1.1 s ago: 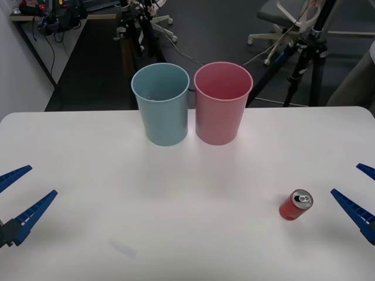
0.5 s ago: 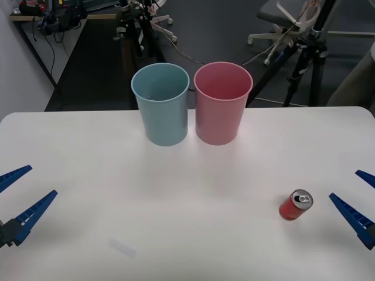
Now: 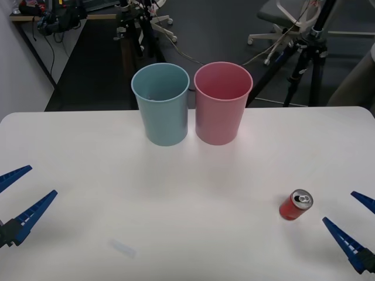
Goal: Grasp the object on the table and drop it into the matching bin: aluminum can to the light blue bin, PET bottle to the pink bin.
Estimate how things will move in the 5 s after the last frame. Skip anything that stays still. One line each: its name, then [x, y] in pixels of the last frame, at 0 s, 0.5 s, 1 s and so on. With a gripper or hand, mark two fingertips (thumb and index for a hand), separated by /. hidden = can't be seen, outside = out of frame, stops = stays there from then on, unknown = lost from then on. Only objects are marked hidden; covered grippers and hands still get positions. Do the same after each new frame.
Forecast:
red aluminum can: [296, 205] [296, 205] [296, 205] [296, 205] [296, 205] [296, 205] [295, 206] [293, 203] [292, 199] [280, 179] [254, 147]
human hand: outside outside [373, 38]/[367, 32] [372, 40]/[364, 30] [369, 38]/[361, 27] [366, 35]/[358, 25] [366, 35]/[357, 24] [366, 30]/[358, 20] [367, 26]/[358, 15] outside outside
robot's right gripper: [329, 216]/[354, 193] [326, 242]/[353, 216] [314, 250]/[341, 225] [297, 234]/[323, 211] [285, 217]/[312, 196] [272, 208]/[298, 188] [272, 203]/[289, 190] [281, 196]/[282, 195] [281, 192]/[283, 191] [270, 172]/[272, 170] [243, 139]/[246, 138]

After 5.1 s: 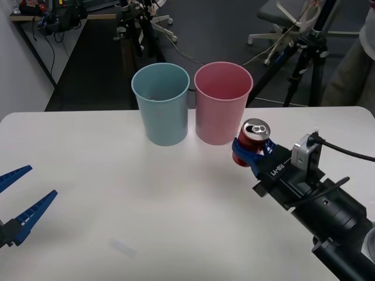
red aluminum can: [251, 142] [224, 106] [196, 70] [178, 49] [165, 44] [163, 56] [170, 89] [172, 91] [173, 94] stops
robot's right gripper: [239, 134]/[242, 133] [211, 99]/[213, 97] [187, 61]/[189, 60] [169, 40]/[171, 39] [156, 37]/[159, 36] [149, 38]/[159, 35] [136, 41]/[171, 31] [136, 40]/[172, 31] [149, 46]/[184, 35] [196, 83]/[228, 62] [258, 128]/[285, 99]

